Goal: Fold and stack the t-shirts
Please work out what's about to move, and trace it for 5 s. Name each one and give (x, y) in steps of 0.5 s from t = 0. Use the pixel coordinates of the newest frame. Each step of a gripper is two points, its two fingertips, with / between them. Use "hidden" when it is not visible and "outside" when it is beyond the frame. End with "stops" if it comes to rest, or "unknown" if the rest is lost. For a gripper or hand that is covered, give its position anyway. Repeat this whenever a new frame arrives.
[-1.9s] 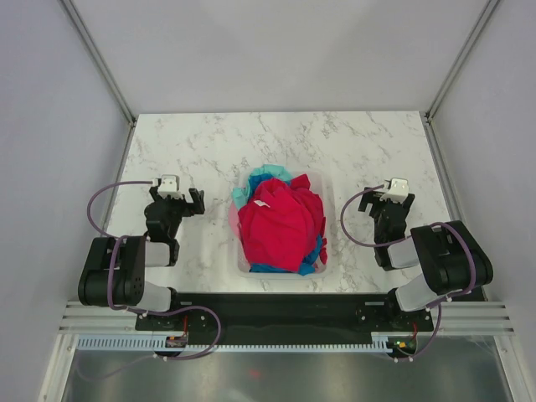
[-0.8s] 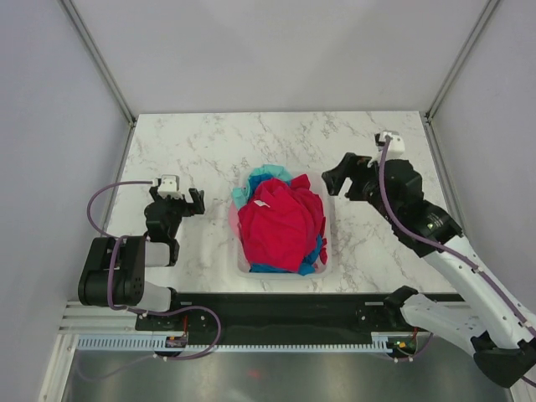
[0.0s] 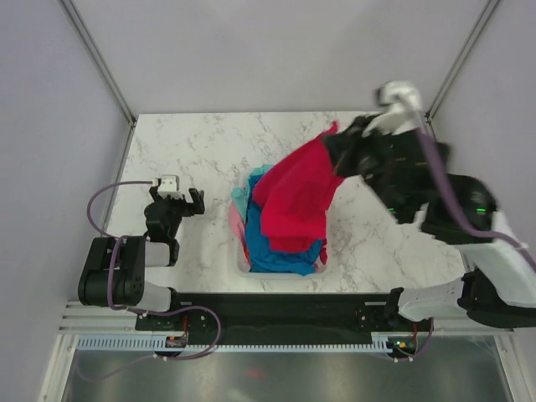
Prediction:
red t-shirt: (298, 193) (348, 232) (357, 241) (354, 241) (350, 224) (359, 165) (440, 194) (436, 221) (415, 236) (401, 241) (397, 243)
white laundry basket with clothes: (282, 224) (282, 224) (282, 224) (282, 224) (282, 224) (282, 224) (282, 224) (280, 224) (262, 210) (215, 154) (179, 135)
robot's left gripper: (177, 189)/(202, 190) (177, 189)/(202, 190) (177, 189)/(202, 190) (177, 189)/(202, 190) (177, 189)/(202, 190) (157, 152)/(185, 149) (189, 184)/(210, 177) (227, 218)/(246, 218) (216, 194)/(218, 193) (171, 154)/(174, 154) (111, 122)/(137, 122)
robot's right gripper: (327, 135)/(327, 135) (388, 176)/(426, 185) (323, 219)/(356, 219) (338, 240)/(363, 250) (347, 245)/(347, 245) (430, 105)/(430, 105) (502, 105)/(502, 105) (415, 175)/(415, 175) (400, 194)/(400, 194) (371, 206)/(371, 206) (360, 211)/(360, 211)

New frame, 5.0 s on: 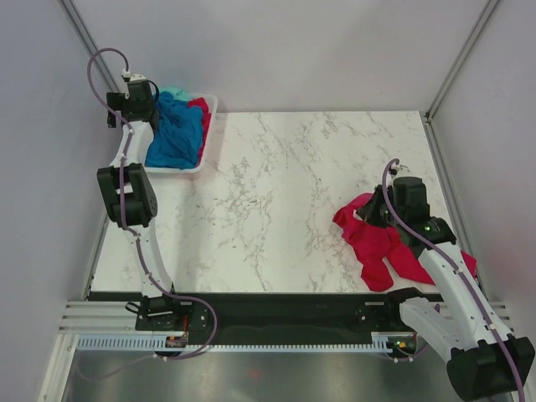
red t-shirt: (397, 243) (397, 243) (397, 244) (389, 240) (319, 97) (281, 186) (277, 192) (275, 195) (276, 195) (282, 195) (293, 200)
white laundry basket with clothes: (176, 133) (170, 134) (158, 133) (140, 134) stops
robot's left gripper: (111, 121)/(137, 120) (206, 92)/(232, 99) (211, 147)/(232, 150) (194, 126)/(219, 124) (184, 156)/(211, 158) (181, 207)/(207, 208) (186, 213)/(211, 213) (185, 212)/(210, 213) (185, 212)/(210, 213) (189, 220)/(213, 212) (204, 194)/(217, 188)
robot's right gripper: (359, 211)/(359, 211) (364, 216)/(364, 216) (368, 220)/(368, 220) (357, 196)/(357, 196) (368, 84)/(372, 83) (381, 200)/(409, 217) (303, 263)/(329, 265) (299, 272)/(322, 275) (302, 271)/(302, 271) (371, 229)/(371, 229) (390, 229)/(390, 229)

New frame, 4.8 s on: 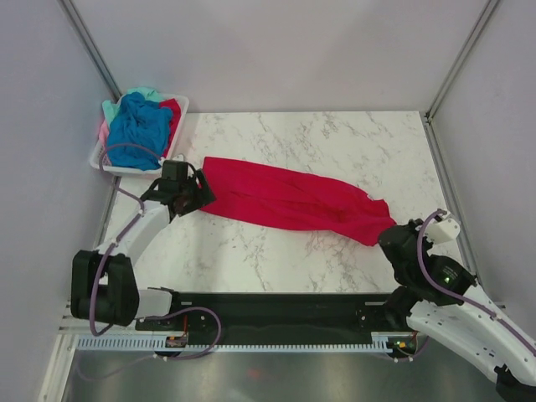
red t-shirt: (293, 199) (293, 202) (293, 202) (293, 202) (293, 203) (293, 204) (293, 204) (293, 204) (299, 203) (309, 215) (297, 226)
robot's left gripper: (196, 206)/(215, 198) (209, 189)/(219, 184) (213, 188)/(221, 184) (217, 184)/(219, 183) (213, 186)/(219, 184) (210, 211)/(224, 207) (208, 194)/(226, 188) (213, 189)/(221, 186) (213, 182)/(213, 182) (159, 159)/(159, 159) (130, 148)/(130, 148)
robot's right gripper: (393, 227)/(393, 227) (381, 231)/(381, 231) (380, 229)/(380, 229) (379, 230)/(379, 230) (376, 230)/(376, 230) (372, 233)/(372, 233) (368, 234)/(368, 234) (366, 235)/(366, 235) (368, 232)/(368, 232) (448, 193)/(448, 193) outside

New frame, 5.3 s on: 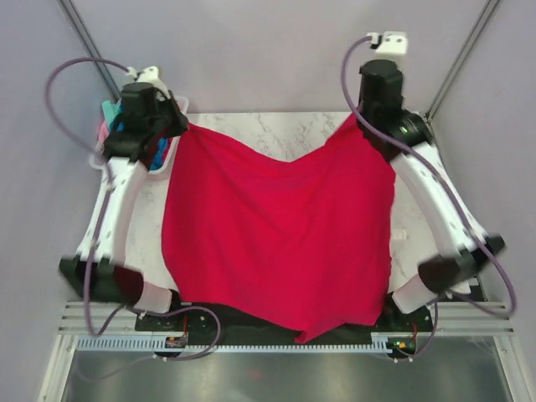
red t-shirt: (282, 231) (291, 220) (293, 210) (295, 200) (297, 189) stops
robot's left gripper: (185, 119)/(185, 119) (188, 157)/(212, 148) (198, 175)/(220, 166) (206, 160)/(225, 150) (204, 161)/(224, 150) (183, 222)/(203, 208) (187, 241)/(201, 228) (193, 235)/(193, 235) (197, 230)/(197, 230) stops
robot's right gripper: (384, 83)/(384, 83) (342, 131)/(368, 129) (349, 161)/(373, 166) (335, 138)/(357, 143) (337, 136)/(359, 142) (350, 166)/(376, 174) (344, 218)/(368, 228) (351, 232)/(373, 245) (338, 267)/(362, 278) (345, 271)/(358, 278) (350, 272)/(350, 272)

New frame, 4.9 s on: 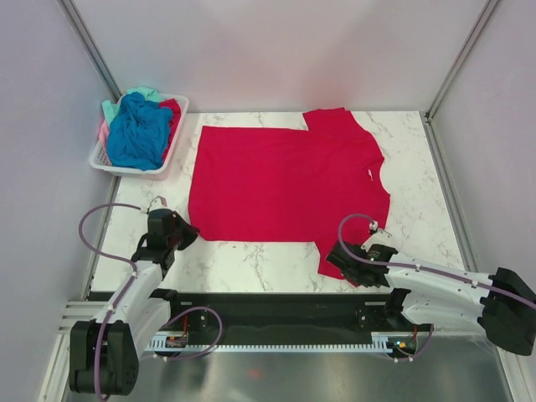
red t-shirt: (297, 189) (296, 187) (293, 176) (293, 170) (293, 167) (293, 167) (293, 167) (293, 167) (298, 169) (299, 185) (298, 203)
robot's left gripper: (197, 230)/(197, 230) (196, 221)/(196, 221) (201, 198)/(201, 198) (196, 189)/(196, 189) (197, 185)/(198, 184) (185, 177)/(198, 166) (191, 210)/(203, 199) (193, 211)/(203, 200) (194, 202)/(194, 202) (189, 220)/(190, 220) (176, 222)/(191, 207)
robot's right gripper: (350, 273)/(350, 273) (348, 246)/(348, 246) (357, 199)/(357, 199) (359, 173)/(359, 173) (356, 157)/(364, 159) (367, 153)/(391, 162) (372, 203)/(389, 214) (383, 206)/(386, 208) (388, 208)/(388, 208) (405, 228)/(405, 229) (416, 207)/(430, 232)

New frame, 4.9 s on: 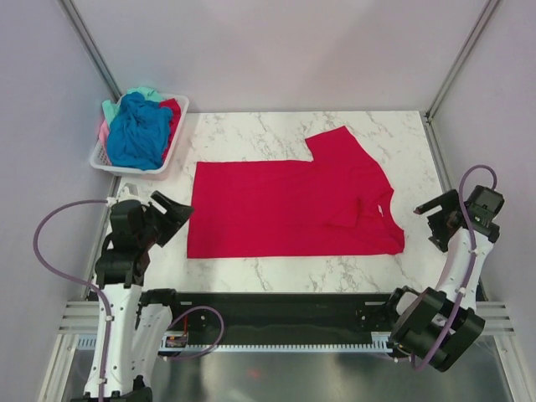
robot's left gripper: (178, 224)/(192, 208) (178, 221)/(196, 210) (180, 217)/(197, 209) (180, 217)/(198, 208) (181, 218)/(198, 208) (181, 219)/(201, 208) (183, 156)/(196, 147) (199, 156)/(212, 150) (193, 159)/(206, 156) (197, 162)/(204, 160) (198, 165)/(205, 163)
robot's right gripper: (416, 211)/(430, 236) (367, 127)/(390, 139) (333, 122)/(355, 125) (334, 128)/(354, 130) (335, 124)/(351, 128) (346, 127)/(346, 127) (342, 138)/(342, 138) stops

